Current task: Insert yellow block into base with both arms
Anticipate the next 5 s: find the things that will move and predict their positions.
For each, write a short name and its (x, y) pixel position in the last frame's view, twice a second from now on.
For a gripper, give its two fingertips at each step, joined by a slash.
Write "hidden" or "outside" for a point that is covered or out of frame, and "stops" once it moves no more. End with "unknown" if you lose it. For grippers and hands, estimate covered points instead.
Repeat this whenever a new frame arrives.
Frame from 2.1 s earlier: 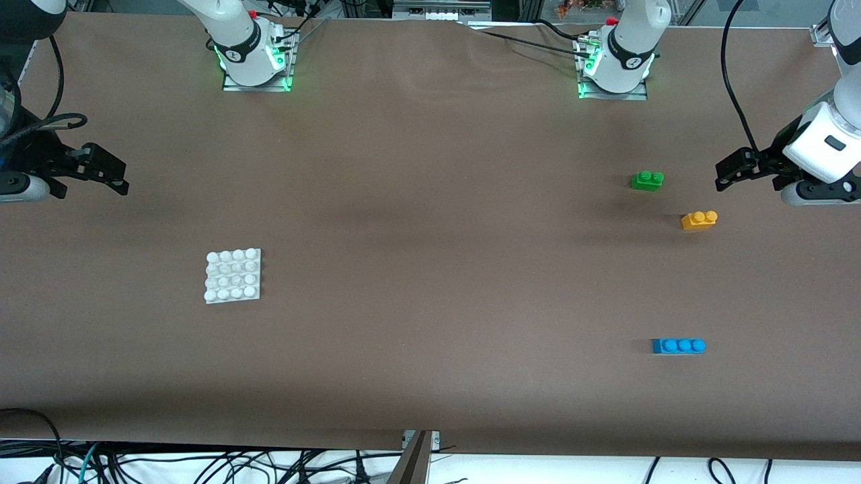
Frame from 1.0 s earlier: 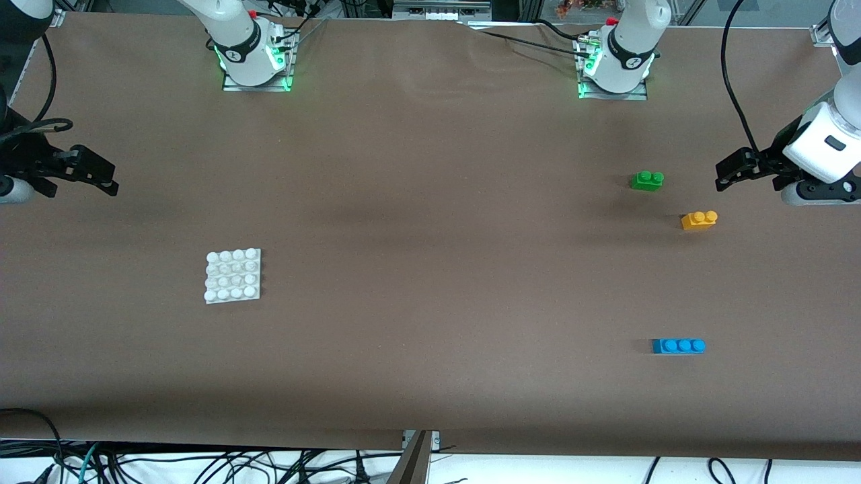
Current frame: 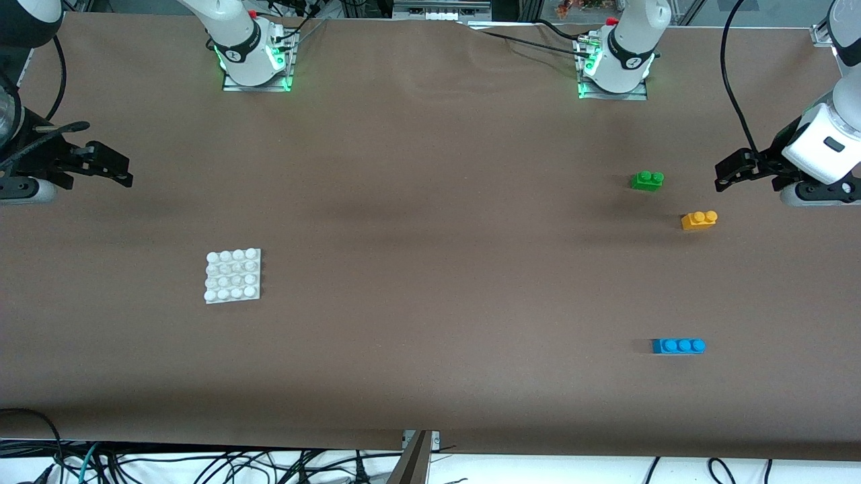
robot's right gripper: (73, 184)/(127, 181) (81, 183)/(136, 179) (83, 182)/(137, 179) (84, 183)/(138, 179) (110, 205)/(160, 201) (148, 244)/(189, 240) (170, 272)/(205, 268) (187, 283)/(220, 279) (195, 286)/(227, 282) stops

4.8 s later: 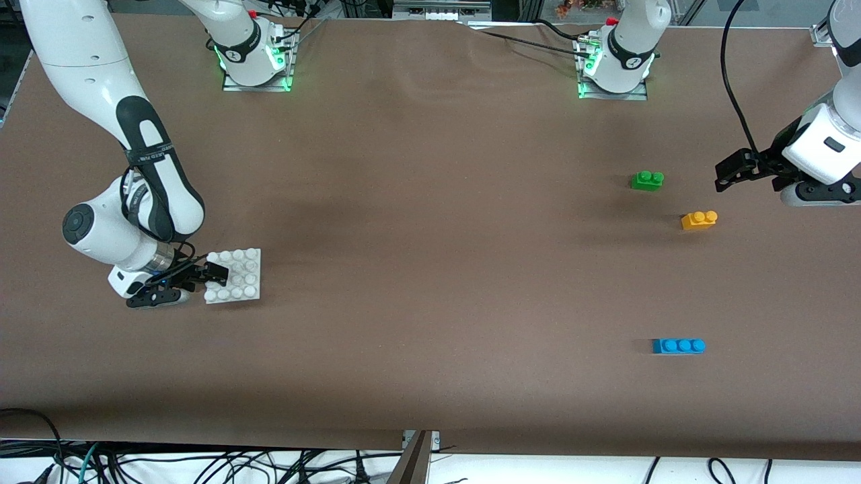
white studded base plate: (233, 276) (233, 276) (233, 276) (238, 276) (249, 277) (272, 278) (308, 278) (344, 275) (380, 271) (415, 265) (441, 253)
robot's right gripper: (193, 288)/(225, 283) (197, 288)/(228, 284) (202, 288)/(230, 284) (205, 290)/(229, 286) (221, 291)/(244, 286) (245, 291)/(268, 288) (278, 290)/(302, 288) (313, 287)/(337, 286) (354, 280)/(377, 279) (389, 273)/(411, 273) (416, 260)/(440, 259)

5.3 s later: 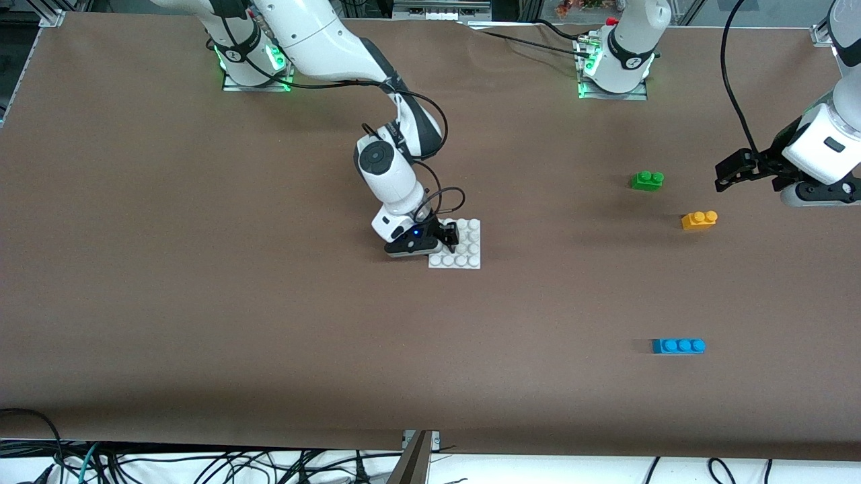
white studded base plate: (455, 243) (475, 242) stops
robot's left gripper: (719, 187)/(772, 185) (719, 187)/(771, 185) (719, 187)/(771, 185) (719, 187)/(772, 185) (719, 187)/(772, 185) (719, 187)/(772, 185) (719, 187)/(772, 185) (719, 187)/(772, 185) (718, 187)/(771, 186) (725, 215)/(770, 209) (712, 223)/(754, 219)
robot's right gripper: (429, 253)/(452, 250) (450, 251)/(466, 249) (437, 260)/(463, 259) (338, 268)/(378, 271) (171, 189)/(220, 188) (114, 162)/(165, 159) (104, 163)/(157, 161) (82, 161)/(136, 161) (70, 164)/(123, 165) stops

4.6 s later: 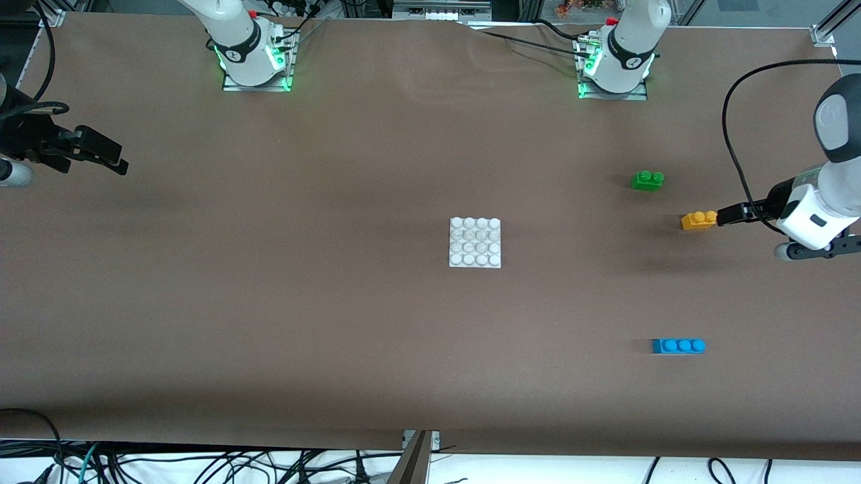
yellow block: (698, 221) (698, 221) (698, 221) (698, 221) (698, 221) (698, 221) (698, 221) (700, 219) (704, 212) (677, 206) (582, 207)
robot's left gripper: (720, 220)/(765, 214) (709, 223)/(750, 218) (701, 221)/(738, 218) (695, 221)/(732, 220) (691, 222)/(727, 220) (689, 221)/(724, 219) (687, 221)/(711, 219) (688, 222)/(712, 220) (694, 210)/(720, 210) (665, 203)/(696, 205) (567, 200)/(597, 202)

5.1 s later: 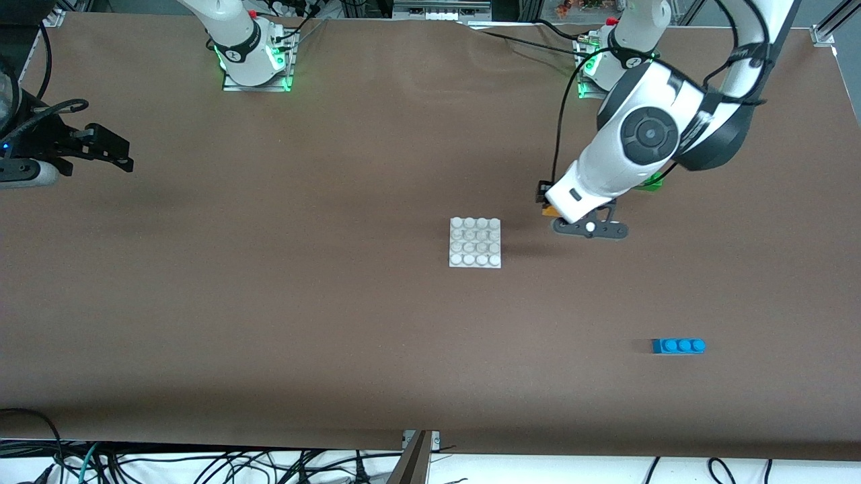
yellow block: (558, 207) hidden hidden (477, 233) (476, 233) (476, 233) (476, 233) hidden (476, 233) stops
robot's left gripper: (549, 203)/(578, 206) (500, 219)/(527, 224) (474, 227)/(499, 231) (465, 227)/(489, 232) (464, 229)/(489, 231) (464, 230)/(489, 232) (458, 236)/(493, 237) (474, 229)/(514, 228) (511, 205)/(557, 204) (604, 199)/(657, 203) (695, 191)/(751, 191)

